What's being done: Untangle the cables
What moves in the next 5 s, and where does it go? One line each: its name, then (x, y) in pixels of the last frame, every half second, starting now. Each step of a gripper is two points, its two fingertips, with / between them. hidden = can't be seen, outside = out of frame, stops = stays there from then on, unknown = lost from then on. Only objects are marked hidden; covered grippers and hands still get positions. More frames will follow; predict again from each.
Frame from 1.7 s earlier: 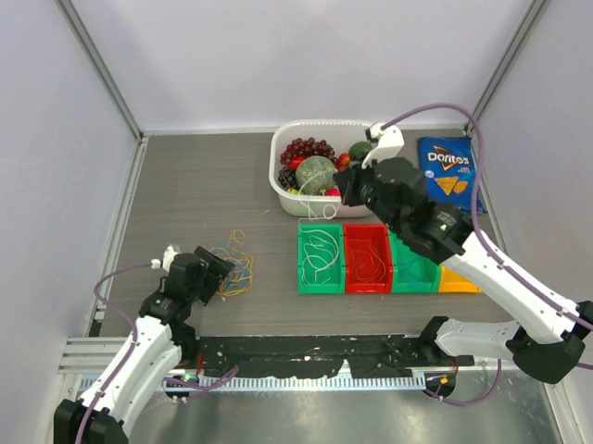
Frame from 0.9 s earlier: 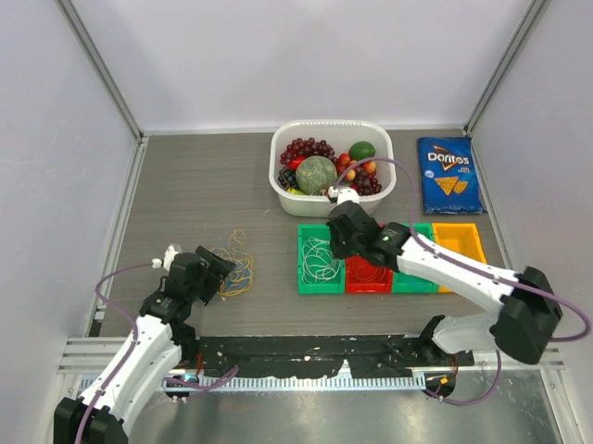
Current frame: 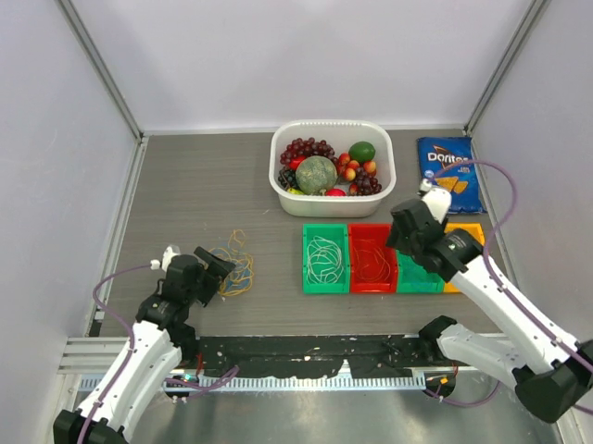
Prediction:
white cable: (324, 260) (324, 260) (324, 257) (322, 252) (322, 246) stops
green bin: (326, 258) (326, 258) (325, 256) (323, 251) (324, 245) stops
red bin: (372, 258) (372, 258) (372, 256) (371, 251) (369, 243) stops
green bin: (419, 258) (419, 258) (418, 256) (415, 251) (414, 241) stops
yellow bin: (464, 257) (464, 257) (463, 256) (461, 252) (458, 239) (457, 234) stops
robot's left gripper: (217, 286)/(232, 264) (219, 283)/(233, 262) (219, 283)/(234, 262) (219, 283)/(234, 262) (219, 283)/(234, 261) (219, 282)/(234, 260) (220, 277)/(235, 256) (195, 271)/(209, 249) (196, 290)/(209, 267) (208, 285)/(220, 263) (238, 270)/(246, 255)
robot's right gripper: (395, 237)/(419, 244) (423, 263)/(437, 273) (410, 277)/(419, 283) (414, 275)/(415, 276) (415, 260)/(415, 260) (414, 253)/(415, 254) (393, 245)/(406, 250) (272, 277)/(288, 264) (249, 287)/(262, 272) (244, 284)/(247, 278) (244, 281)/(245, 281)

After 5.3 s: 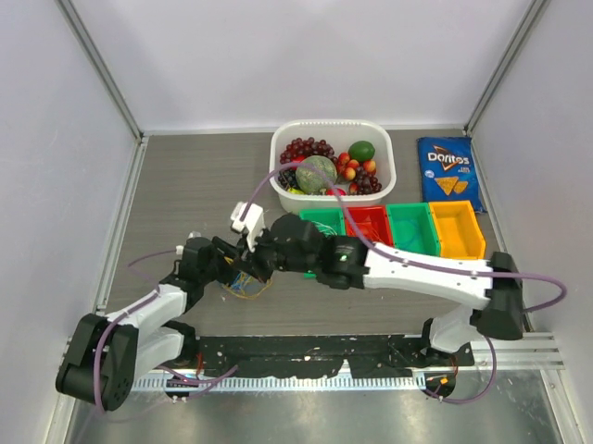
yellow cable: (246, 273) (308, 238) (334, 218) (414, 219) (450, 211) (387, 215) (409, 209) (461, 192) (465, 202) (461, 223) (462, 229)
robot's left gripper: (243, 268)/(251, 253) (237, 268)/(244, 253) (222, 276)/(231, 260) (220, 277)/(230, 260) (219, 277)/(230, 258) (222, 259)/(236, 239) (220, 254)/(234, 236) (219, 255)/(232, 240) (220, 257)/(233, 242) (221, 257)/(233, 243) (216, 265)/(230, 248)
robot's right gripper: (232, 264)/(232, 263) (334, 160)/(334, 160) (398, 138)/(398, 138) (509, 126)/(509, 125) (563, 134)/(563, 134) (383, 161)/(383, 161) (446, 98)/(446, 98) (493, 96)/(493, 96) (503, 128)/(504, 128) (476, 181)/(476, 181) (462, 209)/(463, 209)

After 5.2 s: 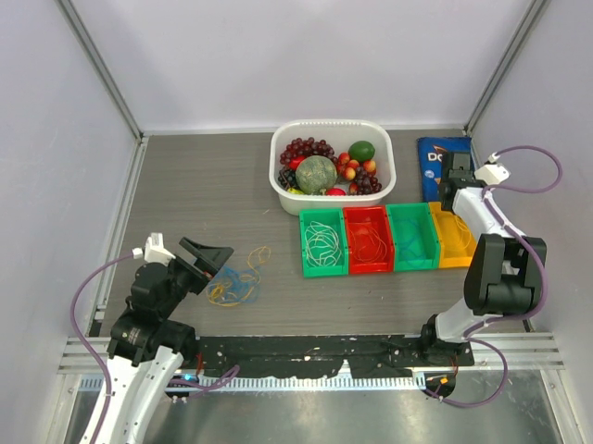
yellow cable: (462, 231) (465, 231) (480, 233) (472, 232) (465, 231) stops
robot's left gripper: (215, 266)/(230, 248) (214, 268)/(229, 250) (214, 270)/(229, 252) (217, 273)/(233, 253) (229, 278)/(245, 258) (232, 279)/(246, 258) (234, 281)/(247, 260) (237, 282)/(250, 261) (239, 282)/(252, 261) (242, 285)/(256, 263) (245, 279)/(259, 258)
robot's right gripper: (462, 208)/(463, 208) (454, 191)/(472, 212) (381, 166)/(403, 174) (390, 161)/(413, 172) (467, 206)/(480, 230) (456, 213)/(467, 235) (460, 215)/(472, 238) (487, 207)/(497, 231) (490, 225)/(499, 249) (495, 233)/(502, 255) (496, 236)/(498, 243)

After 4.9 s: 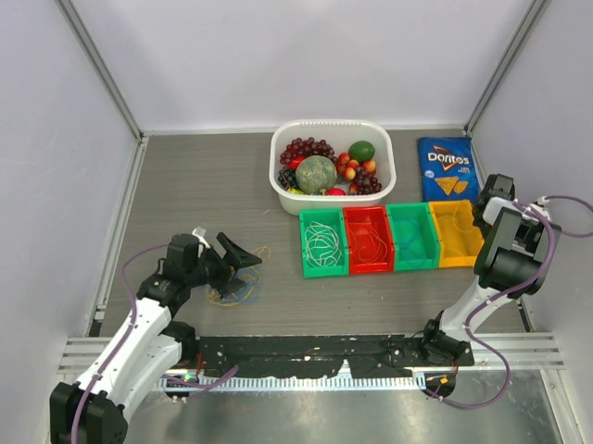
yellow cable: (463, 229) (463, 229) (463, 229) (462, 230) (460, 232) (459, 233) (459, 229) (464, 204) (476, 201) (474, 220) (483, 237)
robot's left gripper: (245, 281)/(259, 259) (245, 277)/(259, 256) (245, 277)/(259, 257) (243, 277)/(256, 257) (241, 280)/(254, 260) (241, 282)/(254, 261) (240, 283)/(253, 263) (238, 287)/(250, 267) (237, 289)/(250, 268) (236, 291)/(248, 270) (235, 293)/(247, 272)
robot's right gripper: (496, 234)/(499, 247) (496, 236)/(496, 236) (497, 215)/(497, 215) (452, 207)/(461, 227) (456, 220)/(462, 239) (463, 226)/(467, 236) (468, 206)/(468, 206) (466, 169)/(466, 169) (496, 157)/(496, 158) (516, 187)/(516, 188) (544, 211)/(544, 211)

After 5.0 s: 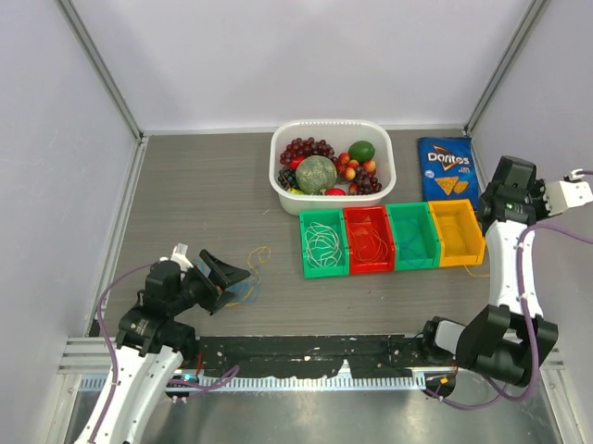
yellow cable: (482, 237) (480, 218) (475, 208) (477, 220) (481, 228) (488, 234) (500, 238) (452, 184) (452, 205) (460, 226) (457, 230)
robot's right gripper: (541, 214)/(542, 214) (527, 165)/(528, 165) (525, 165)/(525, 165) (568, 196)/(568, 196) outside (591, 215)/(591, 215) outside (468, 130)/(468, 130) (495, 176)/(495, 176) (533, 197)/(533, 197) (513, 213)/(513, 213)

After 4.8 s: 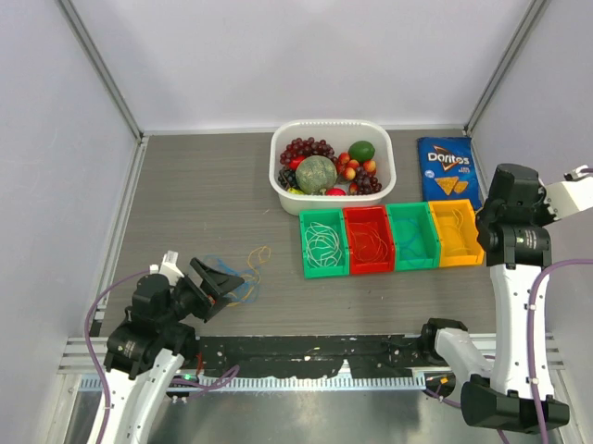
yellow cable: (461, 229) (453, 231) (448, 233) (448, 234) (451, 234) stops
yellow cable: (238, 278) (238, 278) (238, 278) (238, 278) (238, 278) (238, 278) (238, 279) (237, 279) (236, 276) (287, 243) (326, 217)
blue cable: (233, 281) (233, 281) (233, 281) (233, 281) (233, 281) (233, 281) (233, 282) (235, 284) (236, 288) (249, 288) (259, 288)
robot's left gripper: (230, 298)/(242, 279) (229, 296)/(242, 275) (230, 294)/(242, 273) (232, 296)/(244, 276) (231, 293)/(247, 273) (209, 292)/(223, 268) (214, 298)/(228, 277) (222, 288)/(233, 269) (236, 278)/(242, 269) (230, 278)/(239, 262) (234, 275)/(246, 257)
robot's right gripper: (531, 209)/(532, 209) (489, 213)/(489, 213) (450, 228)/(451, 228) (451, 229)/(463, 243) (451, 206)/(473, 228) (287, 246)/(310, 233) (253, 258)/(273, 251) (257, 253)/(259, 253) (256, 235)/(256, 235) (322, 148)/(322, 148) (311, 119)/(312, 119)

